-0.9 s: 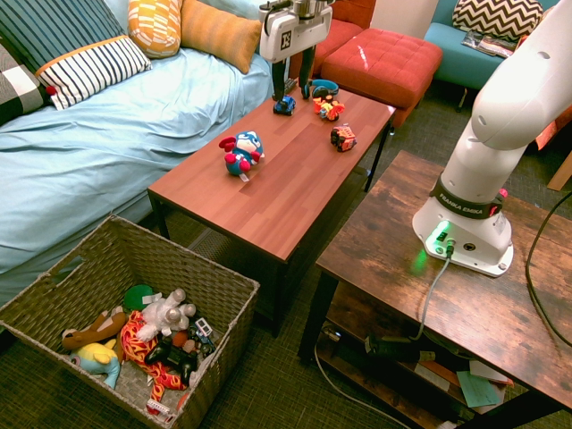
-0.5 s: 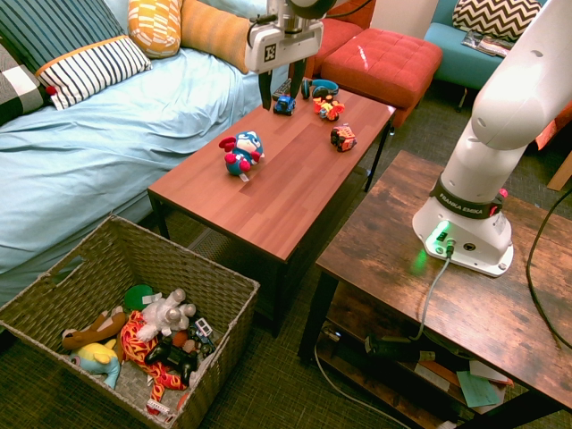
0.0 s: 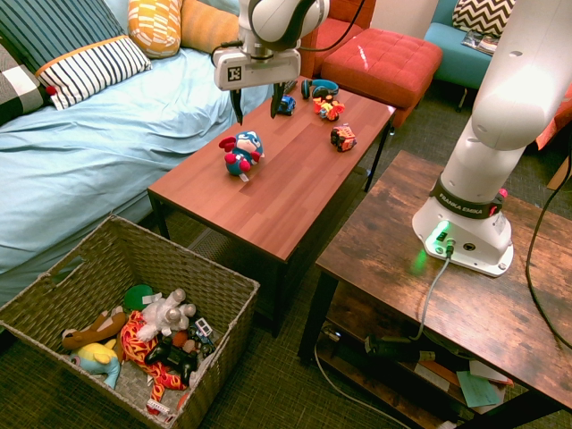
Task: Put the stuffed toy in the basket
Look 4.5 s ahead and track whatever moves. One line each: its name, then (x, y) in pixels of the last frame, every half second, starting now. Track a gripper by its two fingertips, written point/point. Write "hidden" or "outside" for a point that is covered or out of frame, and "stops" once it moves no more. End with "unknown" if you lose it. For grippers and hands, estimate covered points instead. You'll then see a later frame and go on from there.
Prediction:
blue and red stuffed toy: (243, 153) (243, 153) (240, 153) (232, 151) (231, 151) (230, 151) (215, 149) (176, 166) (147, 223) (133, 261)
gripper: (270, 117)/(240, 122) (263, 129)/(235, 131) (262, 136)/(235, 138) (255, 146)/(229, 147) (251, 148)/(227, 149) (246, 148)/(230, 150) (226, 132)/(214, 135) (180, 151)/(168, 159) (144, 209)/(134, 222) (136, 242)/(125, 254)

